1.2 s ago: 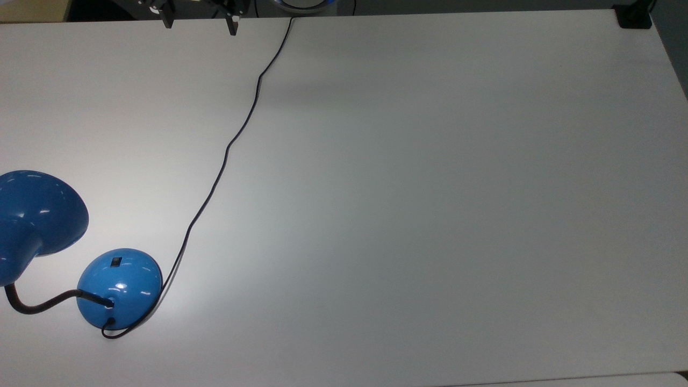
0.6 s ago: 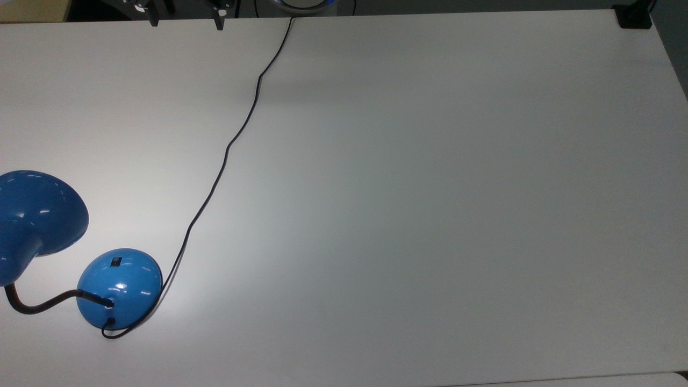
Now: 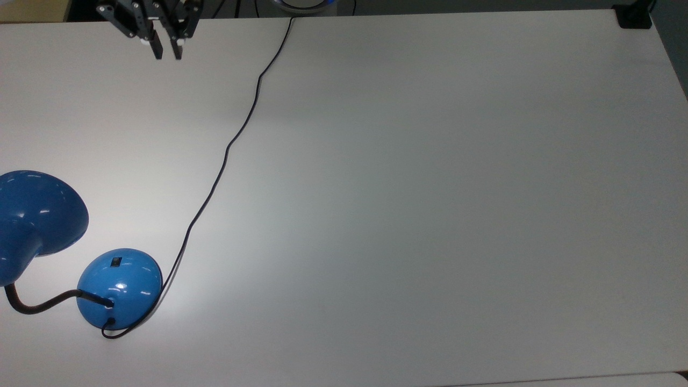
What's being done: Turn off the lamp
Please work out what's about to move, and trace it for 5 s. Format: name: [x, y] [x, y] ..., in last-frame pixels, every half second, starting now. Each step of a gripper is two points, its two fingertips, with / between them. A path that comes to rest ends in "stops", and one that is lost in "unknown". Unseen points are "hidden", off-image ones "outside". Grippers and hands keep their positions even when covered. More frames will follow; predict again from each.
black robot gripper: [159, 58]/[178, 58] [125, 135]/[130, 136] [112, 208]/[116, 210] [109, 239]/[113, 240] [110, 253]/[114, 254] [113, 258]/[118, 260] [115, 260]/[119, 261] [115, 260]/[119, 261] [130, 237]/[134, 238] [174, 167]/[178, 168] [189, 64]/[235, 65]

